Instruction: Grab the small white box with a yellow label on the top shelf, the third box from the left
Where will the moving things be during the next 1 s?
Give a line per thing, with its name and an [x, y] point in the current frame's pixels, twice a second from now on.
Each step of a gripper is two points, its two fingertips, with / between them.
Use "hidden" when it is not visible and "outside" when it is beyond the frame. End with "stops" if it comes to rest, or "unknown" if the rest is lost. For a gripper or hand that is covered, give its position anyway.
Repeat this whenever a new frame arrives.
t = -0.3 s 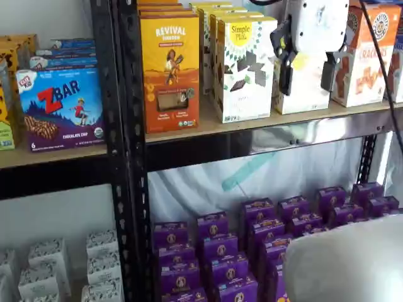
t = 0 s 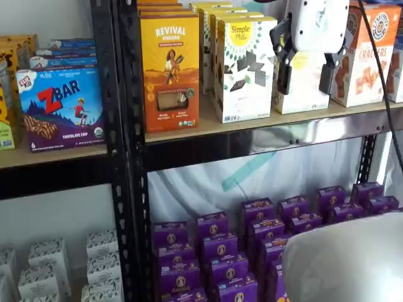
robot gripper: [285, 94]/[326, 93] [288, 94]/[328, 90] [292, 86]/[329, 80]

